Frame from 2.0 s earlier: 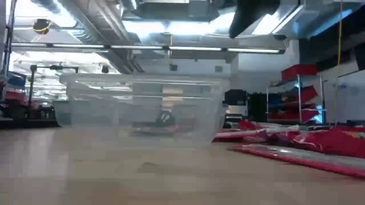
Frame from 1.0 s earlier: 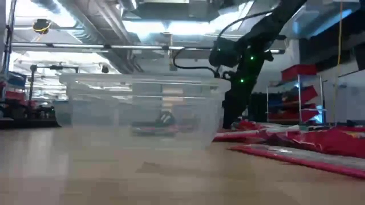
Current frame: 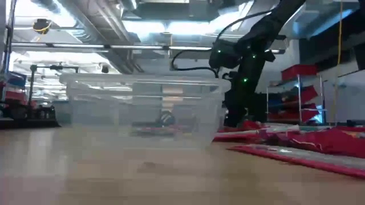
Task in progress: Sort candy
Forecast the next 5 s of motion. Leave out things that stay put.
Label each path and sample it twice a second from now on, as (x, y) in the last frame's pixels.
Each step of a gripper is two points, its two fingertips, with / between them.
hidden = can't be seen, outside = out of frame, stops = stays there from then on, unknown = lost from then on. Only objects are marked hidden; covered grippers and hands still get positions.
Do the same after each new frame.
green candy packet: (220, 128) (187, 104) (154, 80) (152, 111) (154, 129) stops
pink and clear candy packet: (229, 130) (229, 130) (229, 130) (229, 130) (229, 130) (229, 130) (229, 130) (226, 125) (228, 120) (226, 127) (226, 130)
robot's right gripper: (229, 131)/(229, 131) (209, 68)/(209, 68) (158, 55)/(158, 56) (160, 83)/(163, 84) (204, 67)/(206, 66) (210, 111)/(212, 112) (210, 133)/(211, 133) (214, 115)/(214, 115) (236, 116)/(236, 116) (203, 114)/(205, 115) (205, 132)/(205, 132)

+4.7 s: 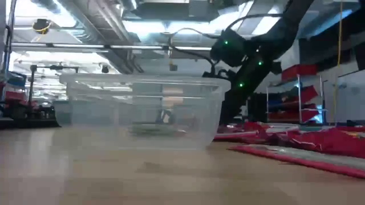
robot's right gripper: (204, 132)/(206, 131) (208, 117)/(208, 117) (206, 76)/(206, 76) (211, 90)/(211, 90) (208, 131)/(214, 132) (212, 110)/(212, 110) (186, 38)/(186, 39) (171, 77)/(171, 77) (172, 87)/(175, 87) (198, 74)/(201, 76) (221, 117)/(226, 117)

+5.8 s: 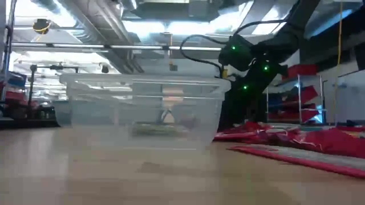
clear plastic bin: (92, 114) (92, 114) (92, 114) (92, 114) (92, 114) (92, 114) (93, 112) (95, 104) (86, 109) (76, 113) (76, 113)
pink and clear candy packet: (227, 130) (210, 104) (156, 67) (145, 108) (145, 125) stops
robot's left gripper: outside outside outside outside (130, 27)/(135, 26) (154, 82)/(156, 82) (160, 111)/(164, 110) (163, 124)/(167, 124) (161, 125)/(165, 125) (167, 131)/(171, 130) (171, 131)/(175, 130)
robot's right gripper: (219, 134)/(219, 134) (215, 91)/(215, 91) (176, 68)/(176, 68) (170, 93)/(173, 94) (215, 35)/(217, 36) (214, 59)/(217, 59) (207, 56)/(210, 58) (208, 49)/(211, 52) stops

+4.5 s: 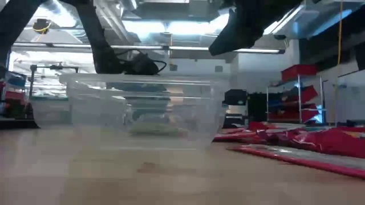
green candy packet: (154, 129) (154, 129) (154, 129) (154, 129) (152, 129) (150, 129) (148, 129) (146, 130) stops
pink and clear candy packet: (145, 125) (145, 125) (145, 125) (145, 125) (149, 123) (152, 122) (157, 116) (163, 107) (164, 101) (157, 102) (153, 105)
robot's left gripper: (167, 131)/(171, 130) (171, 131)/(175, 130) (169, 128)/(173, 128) (160, 121)/(165, 122) (152, 128)/(156, 128) (151, 138)/(155, 139) (145, 141)/(145, 141) (145, 98)/(145, 98) (153, 68)/(153, 68) (130, 79)/(130, 79) (130, 102)/(131, 100)
robot's right gripper: (209, 48)/(211, 51) (209, 48)/(211, 51) (210, 48)/(211, 51) (210, 49)/(212, 52) (209, 48)/(211, 51) (209, 50)/(211, 53) (209, 52)/(211, 56) (216, 38)/(218, 42) (231, 14)/(233, 21) outside/(235, 5) outside/(234, 4)

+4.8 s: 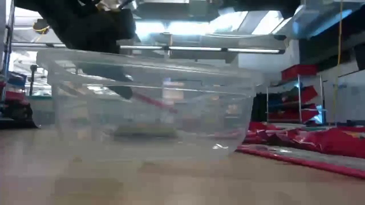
pink and clear candy packet: (153, 102) (153, 110) (153, 118) (153, 124) stops
pink and clear candy packet: (237, 135) (237, 135) (237, 135) (237, 135) (237, 135) (237, 135) (237, 135) (235, 133) (220, 83) (155, 20) (147, 72)
robot's left gripper: (131, 97)/(131, 97) (131, 84)/(133, 79) (134, 25)/(135, 17) (129, 31)/(130, 24) (128, 31)/(129, 25) (128, 32)/(129, 26) (128, 32)/(129, 26) (126, 35)/(127, 28) (125, 37)/(126, 31) outside outside
robot's right gripper: outside/(234, 3) outside/(236, 9) (241, 102)/(248, 104) (243, 133)/(251, 133) (252, 119)/(252, 119) (252, 95)/(252, 95) (247, 127)/(257, 127) (251, 131)/(252, 131) (244, 95)/(244, 95) (171, 29)/(171, 29) (166, 91)/(166, 91)

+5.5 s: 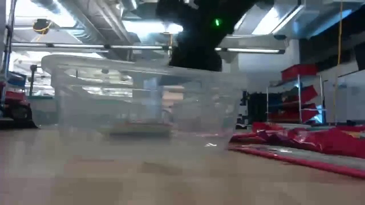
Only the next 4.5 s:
magenta candy pouch: (355, 131) (355, 131) (355, 131) (355, 131) (355, 131) (355, 109) (343, 36) (224, 53) (131, 79) (141, 133)
robot's left gripper: outside outside (102, 1)/outside (108, 6)/outside stops
robot's right gripper: (159, 84)/(160, 81) (241, 11)/(236, 12) (332, 68)/(329, 69) (324, 108)/(321, 112) outside outside outside (182, 14)/(182, 14) (155, 92)/(155, 92) (141, 94)/(148, 94)

